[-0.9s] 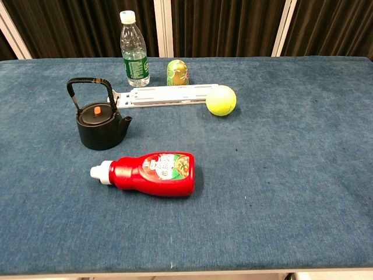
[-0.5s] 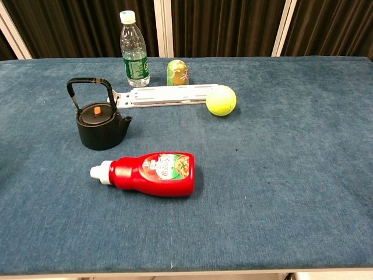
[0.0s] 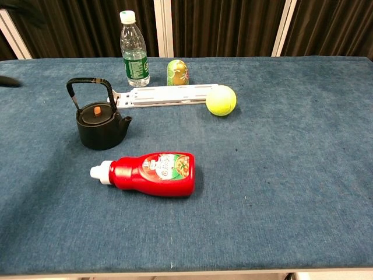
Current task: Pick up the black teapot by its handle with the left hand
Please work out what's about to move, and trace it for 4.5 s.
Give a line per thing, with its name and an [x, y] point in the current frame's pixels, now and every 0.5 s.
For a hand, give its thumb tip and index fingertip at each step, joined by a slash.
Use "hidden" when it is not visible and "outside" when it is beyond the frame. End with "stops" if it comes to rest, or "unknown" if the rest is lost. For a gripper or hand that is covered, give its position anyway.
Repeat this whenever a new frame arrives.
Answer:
black teapot: [101, 120] [101, 120] [101, 120] [101, 120] [100, 121] [85, 105] [66, 90] [58, 85] [45, 85] [45, 92]
left five-fingered robot hand: [20, 83]/[44, 25] [82, 106]/[102, 66] [98, 116]/[106, 87] [107, 121]/[96, 100] [118, 112]/[94, 98] [110, 80]/[77, 75] [90, 44]/[56, 53] [76, 47]/[53, 50] [71, 57]/[52, 58] [72, 65]/[52, 65]

